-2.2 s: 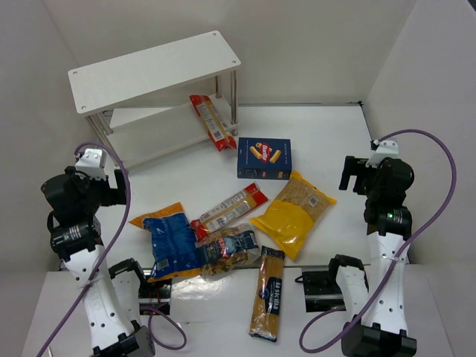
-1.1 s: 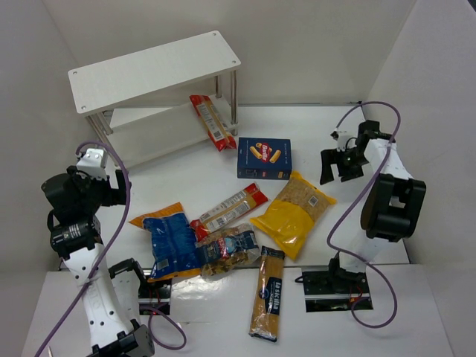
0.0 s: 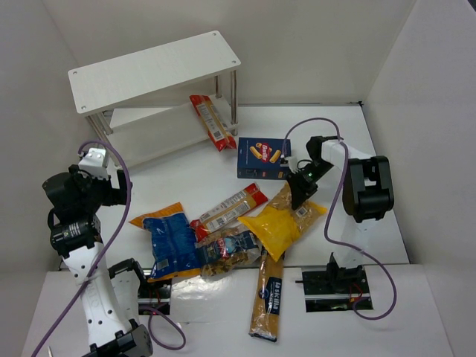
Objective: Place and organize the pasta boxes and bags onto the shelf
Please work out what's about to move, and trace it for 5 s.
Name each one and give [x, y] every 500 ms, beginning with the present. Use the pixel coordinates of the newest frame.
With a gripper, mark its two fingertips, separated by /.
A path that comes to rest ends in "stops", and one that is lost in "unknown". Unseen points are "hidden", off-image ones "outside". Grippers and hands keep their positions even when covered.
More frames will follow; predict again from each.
yellow pasta bag: [284, 219] [272, 199] [264, 191] [257, 186] [257, 187] [257, 187] [257, 187] [252, 179] [244, 162] [241, 157] [227, 163]
robot's left gripper: [102, 179]/[131, 182] [104, 179]/[133, 182] [131, 176]/[155, 186] [157, 180]/[175, 196] [145, 176]/[166, 191] [141, 176]/[163, 190] [141, 176]/[163, 190] [141, 176]/[163, 189] [142, 176]/[164, 189] [158, 171]/[174, 183] [177, 163]/[178, 170]
robot's right gripper: [293, 208]/[297, 206] [274, 174]/[276, 171] [259, 173]/[260, 171] [246, 166]/[247, 163] [249, 171]/[263, 157] [265, 187]/[281, 178] [268, 194]/[276, 187] [258, 196]/[260, 192] [243, 168]/[243, 165] [243, 160]/[242, 157] [234, 165]/[233, 162]

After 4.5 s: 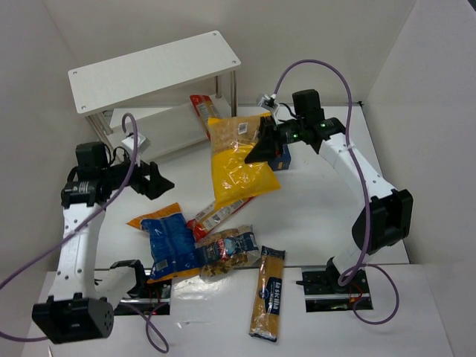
yellow pasta bag: [241, 157] [227, 163] [221, 166] [219, 169] [216, 173] [217, 174] [215, 165] [211, 154] [202, 152] [189, 152] [167, 139]
robot's left gripper: [156, 171]/[173, 184] [174, 165]/[177, 171] [186, 164]/[186, 165] [197, 156]/[195, 156] [197, 161]/[195, 160] [201, 166]/[201, 166] [198, 155]/[199, 155] [195, 151]/[195, 151] [185, 150]/[185, 150] [176, 151]/[176, 151] [163, 142]/[163, 142]
robot's right gripper: [244, 160]/[243, 157] [236, 165]/[235, 162] [223, 163]/[222, 160] [216, 164]/[215, 161] [210, 166]/[208, 163] [212, 168]/[210, 166] [210, 155]/[210, 153] [210, 148]/[211, 145] [206, 153]/[212, 139] [219, 157]/[230, 140] [250, 164]/[265, 146]

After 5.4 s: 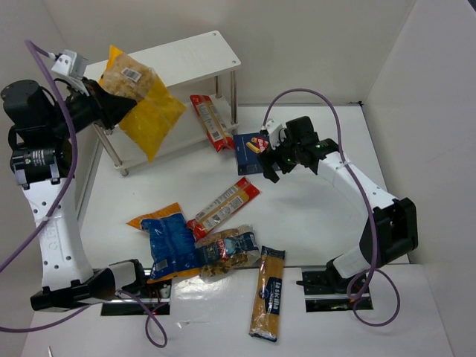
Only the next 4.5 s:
yellow pasta bag: [140, 100] [116, 87] [113, 79] [114, 75] [112, 74] [108, 74] stops
robot's left gripper: [134, 99]/[135, 100] [109, 81]/[111, 81] [103, 63]/[105, 63] [99, 64]/[101, 64] [92, 67]/[95, 67] [75, 63]/[100, 64] [60, 58]/[94, 59] [80, 128]/[117, 136] [127, 179]/[151, 186] [120, 178]/[147, 181]
robot's right gripper: [265, 175]/[282, 158] [275, 181]/[292, 167] [280, 182]/[297, 169] [280, 183]/[297, 171] [280, 183]/[297, 171] [280, 183]/[296, 171] [280, 183]/[296, 171] [287, 175]/[307, 161] [315, 172]/[340, 168] [323, 174]/[349, 171]

